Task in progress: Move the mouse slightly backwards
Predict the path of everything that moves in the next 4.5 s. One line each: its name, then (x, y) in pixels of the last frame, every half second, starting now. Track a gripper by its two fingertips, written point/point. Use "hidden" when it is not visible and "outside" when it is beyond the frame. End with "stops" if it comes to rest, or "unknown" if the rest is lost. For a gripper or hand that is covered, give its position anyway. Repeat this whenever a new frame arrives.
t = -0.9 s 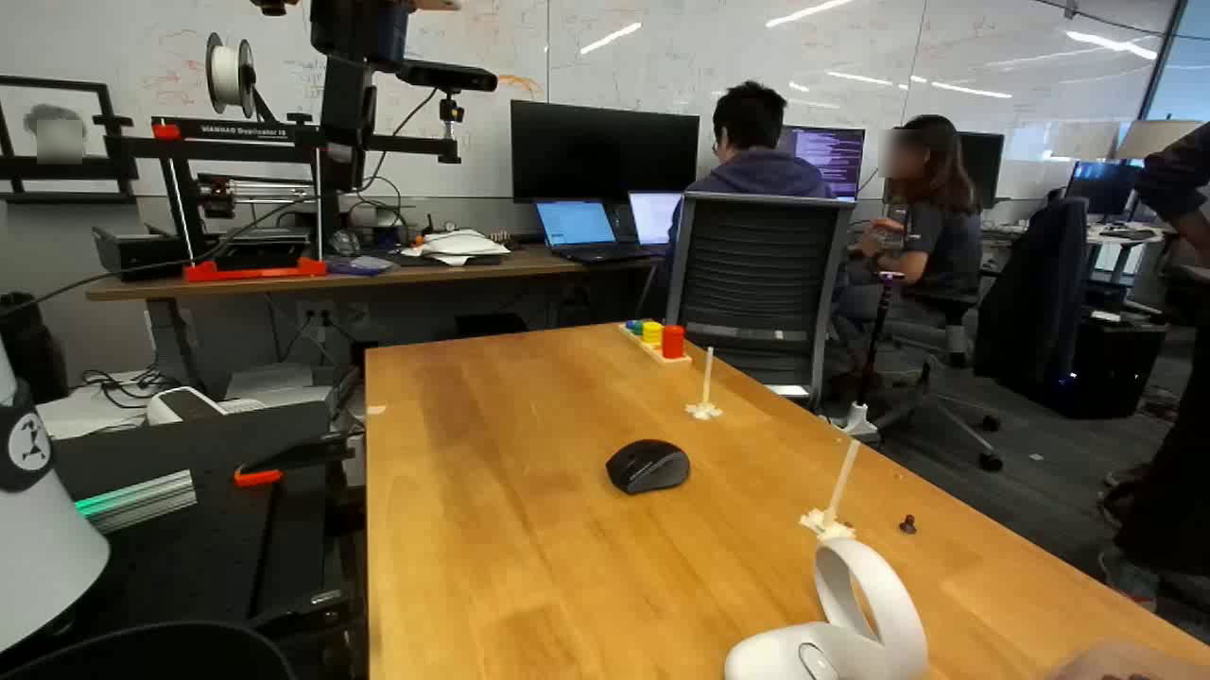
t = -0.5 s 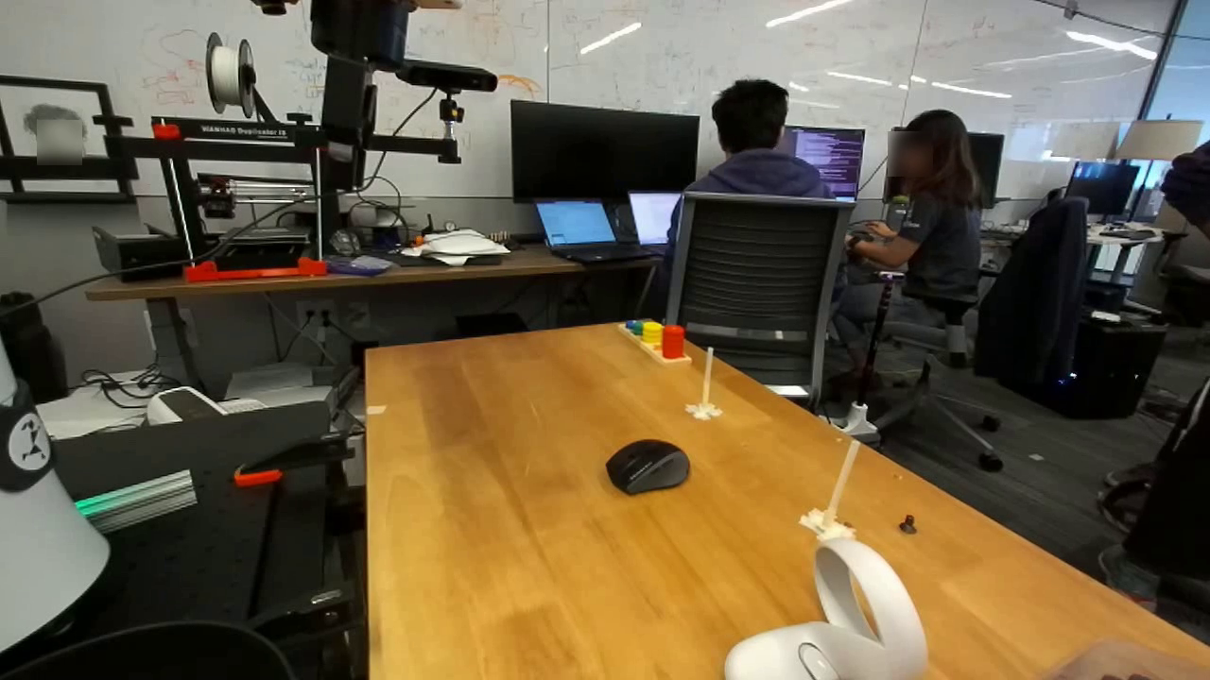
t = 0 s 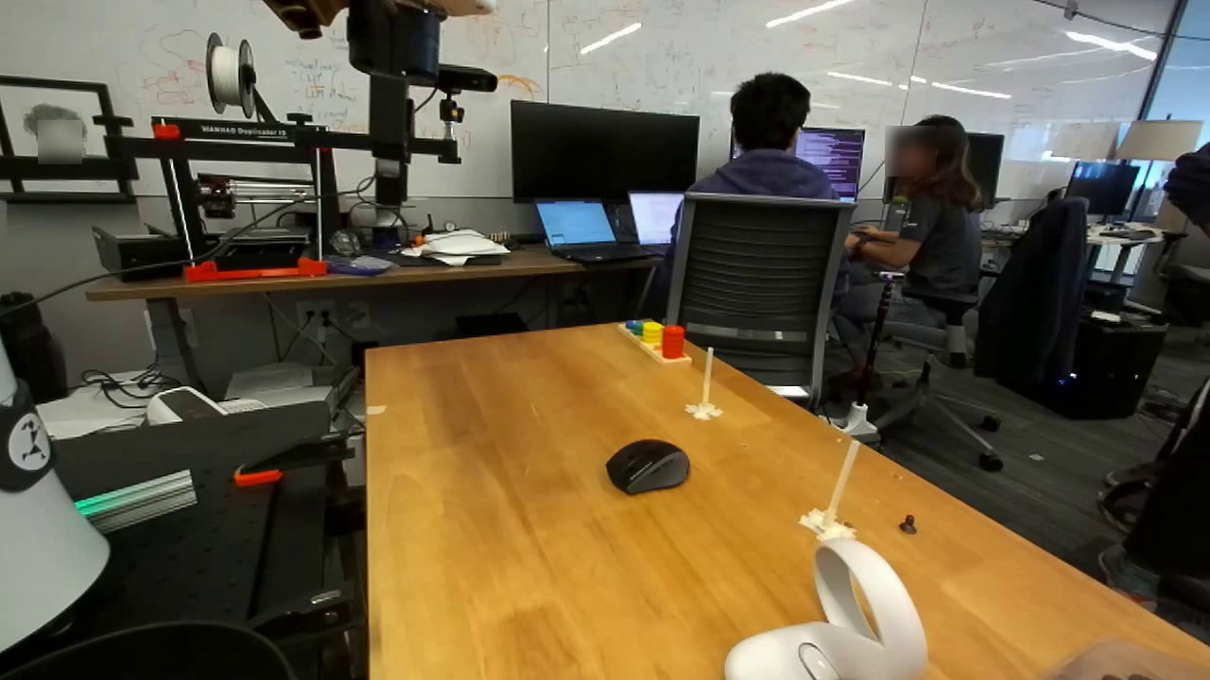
black computer mouse: (648, 465) (648, 465) (648, 465) (648, 465) (648, 465) (652, 464) (661, 460) (673, 455) stops
gripper: (388, 205)/(394, 202) (534, 272)/(533, 264) (598, 331)/(598, 328) (613, 384)/(613, 382) (610, 433)/(611, 430) (613, 465)/(614, 462) (633, 469)/(634, 467) (647, 457)/(648, 454) (672, 403)/(673, 400) (644, 359)/(644, 355)

